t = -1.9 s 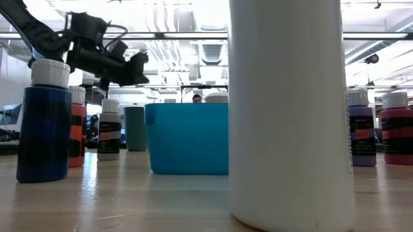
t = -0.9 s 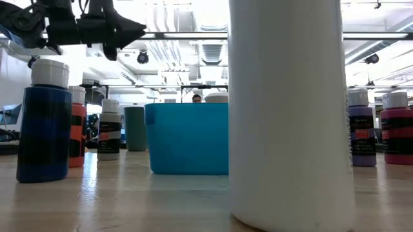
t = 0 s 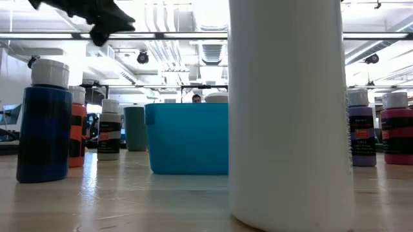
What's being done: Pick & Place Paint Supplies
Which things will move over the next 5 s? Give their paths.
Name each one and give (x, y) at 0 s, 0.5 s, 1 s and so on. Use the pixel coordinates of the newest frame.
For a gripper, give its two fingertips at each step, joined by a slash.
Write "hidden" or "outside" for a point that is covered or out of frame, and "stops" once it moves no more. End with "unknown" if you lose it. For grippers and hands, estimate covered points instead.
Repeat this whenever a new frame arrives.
robot's left gripper: (134, 30)/(135, 23) (96, 64)/(102, 61) (89, 95)/(97, 94) (79, 114)/(87, 114) (77, 134)/(90, 133) (76, 142)/(92, 142) (76, 149)/(92, 149) (76, 151)/(92, 151) (80, 151)/(86, 151) (82, 151)/(82, 151) (91, 128)/(91, 128)
robot's right gripper: (272, 42)/(274, 43) (271, 42)/(274, 43) (271, 42)/(274, 44) (272, 48)/(275, 49) (273, 53)/(276, 54) stops

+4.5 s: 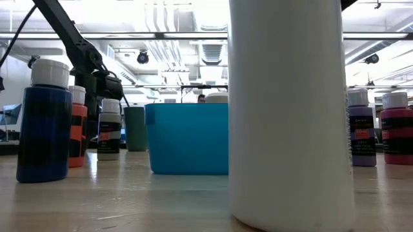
paintbrush with orange bristles: hidden hidden (121, 71) (128, 75) (135, 81) (140, 91) (139, 109) (137, 119) stops
robot's left gripper: (82, 151)/(82, 151) (91, 128)/(91, 128) (120, 68)/(120, 68) (136, 41)/(136, 41) (141, 53)/(141, 53) (140, 67)/(140, 67) (146, 83)/(146, 83) (148, 97)/(148, 97) (148, 97)/(149, 97) (148, 83)/(150, 83) (145, 41)/(148, 36)
robot's right gripper: (274, 54)/(275, 54) (274, 54)/(275, 54) (273, 53)/(275, 53) (271, 49)/(273, 49) (272, 49)/(272, 49) (270, 47)/(272, 47) stops

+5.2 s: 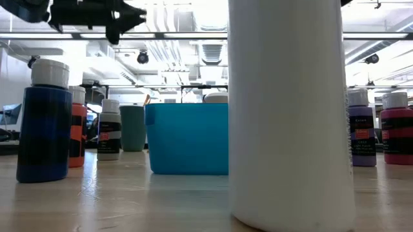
robot's left gripper: (147, 20)/(147, 12) (151, 14)/(151, 6) (168, 40)/(167, 34) (155, 87)/(152, 87) (154, 113)/(149, 114) (157, 129)/(151, 130) (157, 135)/(152, 136) (159, 135)/(152, 137) (156, 143)/(150, 145) (152, 151)/(146, 152) (149, 153)/(145, 154)

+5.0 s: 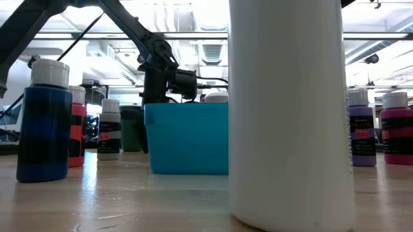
thin dark paintbrush: hidden hidden hidden hidden (141, 64) (132, 75) (127, 89) (129, 102) (129, 111) (130, 116) (130, 121)
robot's left gripper: (149, 153)/(145, 154) (147, 153)/(147, 153) (156, 132)/(156, 132) (159, 75)/(159, 75) (133, 42)/(133, 42) (125, 49)/(125, 49) (127, 61)/(127, 61) (130, 72)/(130, 72) (133, 80)/(133, 80) (136, 85)/(136, 85) (138, 88)/(137, 88)

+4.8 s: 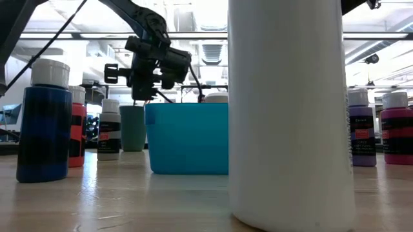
robot's left gripper: (137, 88)/(137, 88) (139, 89)/(137, 89) (148, 76)/(145, 76) (163, 63)/(161, 64) (192, 65)/(193, 65) (183, 99)/(176, 103) (184, 118)/(175, 122) (181, 119)/(175, 122) (177, 121)/(173, 124) (176, 127)/(172, 129) (180, 127)/(178, 129)

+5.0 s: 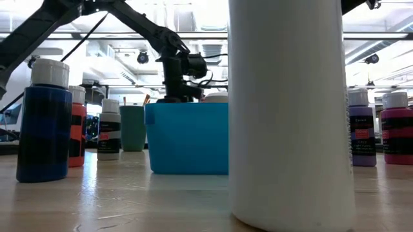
robot's left gripper: (180, 127)/(178, 129) (170, 130)/(168, 131) (166, 135)/(164, 136) (170, 145)/(169, 145) (172, 142)/(171, 143) (176, 142)/(174, 143) (172, 146)/(170, 147) stops

